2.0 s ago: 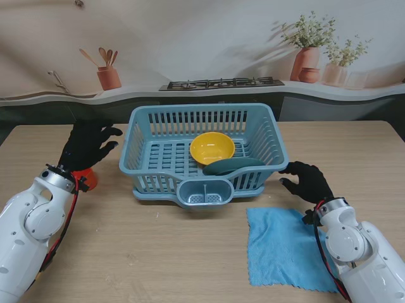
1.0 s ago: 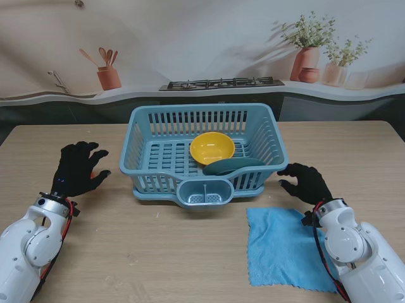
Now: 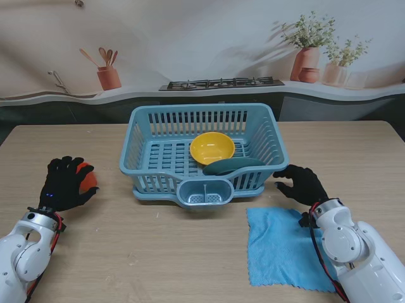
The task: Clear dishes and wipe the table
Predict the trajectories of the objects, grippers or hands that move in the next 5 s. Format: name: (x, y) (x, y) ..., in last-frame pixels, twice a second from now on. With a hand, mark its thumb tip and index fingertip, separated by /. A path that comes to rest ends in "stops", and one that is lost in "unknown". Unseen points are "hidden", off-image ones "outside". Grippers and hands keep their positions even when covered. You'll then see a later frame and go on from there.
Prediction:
orange plastic cup: (85, 177) (85, 177) (85, 177) (85, 177) (85, 177) (85, 177) (85, 177) (83, 177) (83, 176) (81, 169) (79, 161)
left black-gloved robot hand: (98, 188)/(94, 168) (96, 190)/(90, 169) (94, 192)/(87, 171) (93, 193)/(86, 172) (92, 192)/(85, 171) (91, 190)/(85, 171) (90, 188)/(87, 173) (89, 187)/(88, 177) (86, 186)/(88, 178) (84, 180)/(87, 171) (82, 173)/(84, 162)

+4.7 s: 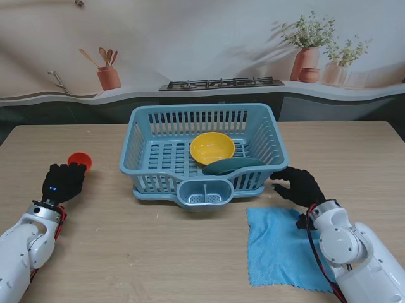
orange plastic cup: (80, 165) (79, 157) (83, 145) (94, 127) (117, 117) (137, 116) (155, 116) (165, 116) (172, 118) (177, 121) (177, 123)
left black-gloved robot hand: (83, 177)/(85, 167) (83, 169)/(85, 158) (86, 158)/(88, 146) (96, 139)/(98, 127) (118, 128)/(121, 116) (137, 126)/(142, 113) (154, 124)/(159, 110) (165, 124)/(170, 110) (173, 126)/(179, 111) (179, 129)/(183, 114) (180, 131)/(184, 117)
right black-gloved robot hand: (272, 185)/(270, 177) (274, 183)/(273, 176) (276, 183)/(274, 175) (278, 182)/(276, 173) stops

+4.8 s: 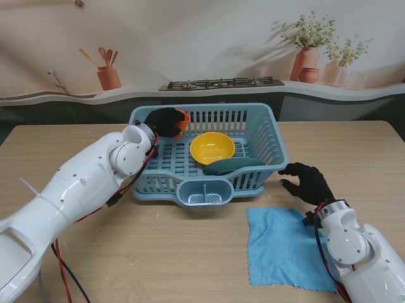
orange plastic cup: (178, 123) (177, 124) (176, 125) (175, 128) (172, 134) stops
left black-gloved robot hand: (180, 131)/(184, 117) (180, 131)/(184, 117) (180, 132)/(183, 119) (181, 134)/(182, 122) (183, 138)/(181, 126) (185, 136)/(184, 124) (186, 133)/(183, 120) (185, 129)/(182, 116) (186, 125)/(184, 113) (189, 121)/(187, 111) (179, 120)/(177, 110)

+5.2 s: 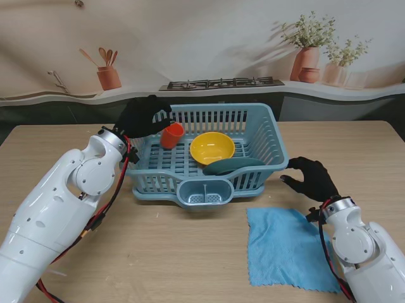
left black-gloved robot hand: (173, 121)/(171, 110) (155, 132)/(152, 120) (143, 149)/(138, 136) (133, 159)/(128, 145) (121, 169)/(115, 154) (116, 185)/(109, 172) (117, 195)/(109, 184) (121, 196)/(113, 187) (124, 197)/(117, 190) stops
right black-gloved robot hand: (280, 177)/(284, 167) (281, 177)/(285, 167) (280, 177)/(284, 167) (280, 178)/(283, 168) (279, 179)/(283, 169) (280, 180)/(283, 169) (283, 183)/(284, 172) (285, 190)/(286, 178) (286, 202)/(286, 187) (286, 214)/(284, 198) (283, 231)/(277, 213)

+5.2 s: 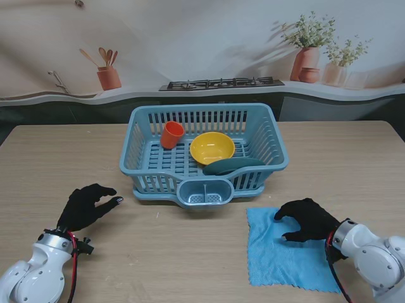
blue cleaning cloth: (290, 250) (288, 249) (287, 249) (286, 250) (285, 251) (287, 253) (300, 244) (314, 227) (309, 216) (310, 218) (317, 227)
right black-gloved robot hand: (282, 237)/(275, 218) (282, 249)/(269, 226) (281, 246)/(269, 227) (281, 243)/(269, 227) (281, 240)/(269, 228) (285, 238)/(273, 227) (302, 233)/(291, 220) (317, 219)/(308, 203) (310, 207)/(303, 192) (312, 209)/(305, 195) (322, 219)/(314, 204)

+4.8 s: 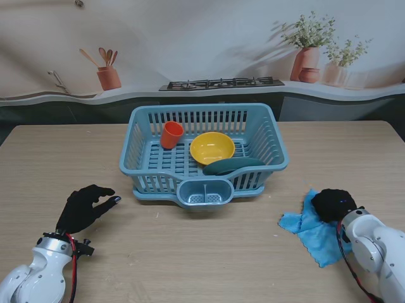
blue cleaning cloth: (317, 228) (315, 225) (310, 221) (314, 225) (308, 208) (305, 204) (314, 220) (313, 209) (308, 202) (308, 205) (306, 199)
right black-gloved robot hand: (323, 220)/(314, 205) (318, 215)/(310, 200) (311, 210)/(304, 195) (317, 215)/(309, 200) (307, 198)/(299, 184) (303, 194)/(297, 180) (317, 212)/(309, 197) (311, 200)/(304, 185) (305, 193)/(298, 178) (306, 196)/(299, 182) (302, 190)/(296, 176)

